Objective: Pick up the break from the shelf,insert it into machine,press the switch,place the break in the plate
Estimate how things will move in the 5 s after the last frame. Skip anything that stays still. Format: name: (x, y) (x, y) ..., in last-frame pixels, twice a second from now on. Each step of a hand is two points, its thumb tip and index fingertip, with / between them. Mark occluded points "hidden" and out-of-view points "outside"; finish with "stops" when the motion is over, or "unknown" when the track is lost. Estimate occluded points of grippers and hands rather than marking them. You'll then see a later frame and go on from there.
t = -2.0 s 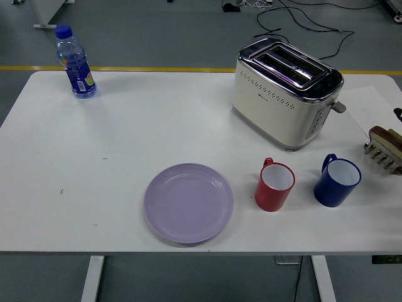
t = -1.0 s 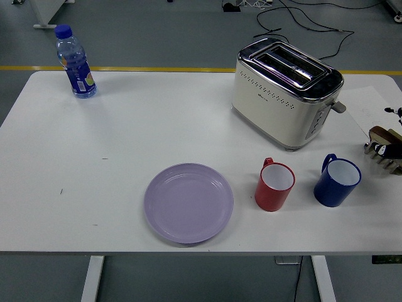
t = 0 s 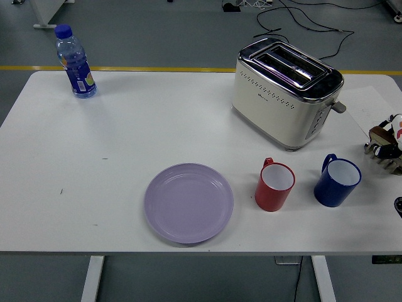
slice of bread: (387, 146) (389, 143) (397, 128) (401, 70) (371, 30) (322, 24) (293, 42) (288, 47) (291, 47) (287, 58) (282, 68)
five-fingered robot hand: (374, 148)/(379, 127) (387, 137)/(389, 121) (401, 118)/(401, 104) outside (383, 5)/(386, 0) (332, 1)/(336, 0) (300, 17)/(303, 5) (294, 26)/(296, 11) (297, 25)/(298, 11) (292, 41)/(297, 16) (284, 55)/(301, 9)

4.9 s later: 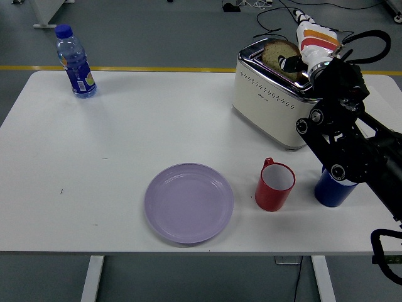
slice of bread: (281, 67) (284, 69) (285, 69) (285, 69) (285, 70) (284, 72) (282, 78) (282, 74) (283, 69) stops
gray toaster lever: hidden hidden (339, 108) (339, 108) (339, 108) (337, 110) (333, 116) (335, 113) (338, 108) stops
five-fingered robot hand: (281, 58)/(295, 11) (296, 42)/(325, 0) (362, 42)/(374, 18) (364, 86)/(364, 77) (348, 102)/(348, 94) (337, 114)/(337, 107) (334, 121)/(334, 115) (339, 124)/(341, 119) (366, 102)/(369, 97) (351, 67)/(366, 48) (310, 44)/(325, 17)

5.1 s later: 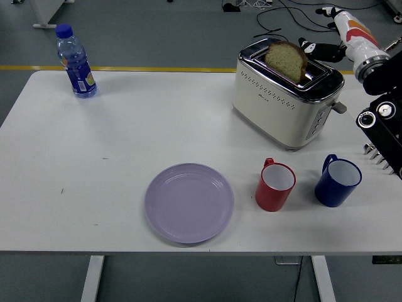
slice of bread: (283, 68) (283, 68) (283, 68) (283, 68) (283, 64) (286, 42) (287, 12) (242, 55) (213, 135) (195, 180) (181, 194)
five-fingered robot hand: (301, 40)/(316, 11) (273, 47)/(287, 20) (261, 59)/(271, 34) (272, 61)/(282, 40) (278, 58)/(284, 38) (283, 33)/(287, 19) (287, 6)/(292, 2) (245, 36)/(254, 14) (215, 115)/(226, 93) (197, 160)/(207, 140) (183, 174)/(193, 154)

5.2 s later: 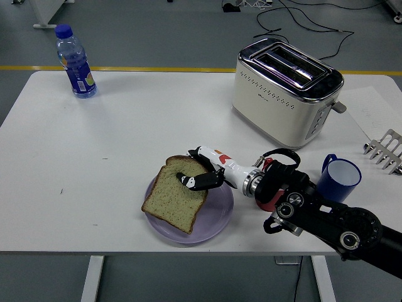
slice of bread: (177, 194) (177, 195) (185, 187) (191, 189) stops
five-fingered robot hand: (178, 174)/(188, 155) (178, 179)/(186, 157) (187, 172)/(193, 149) (190, 170)/(183, 144) (181, 153)/(174, 117) (222, 80)/(228, 52) outside outside outside outside outside

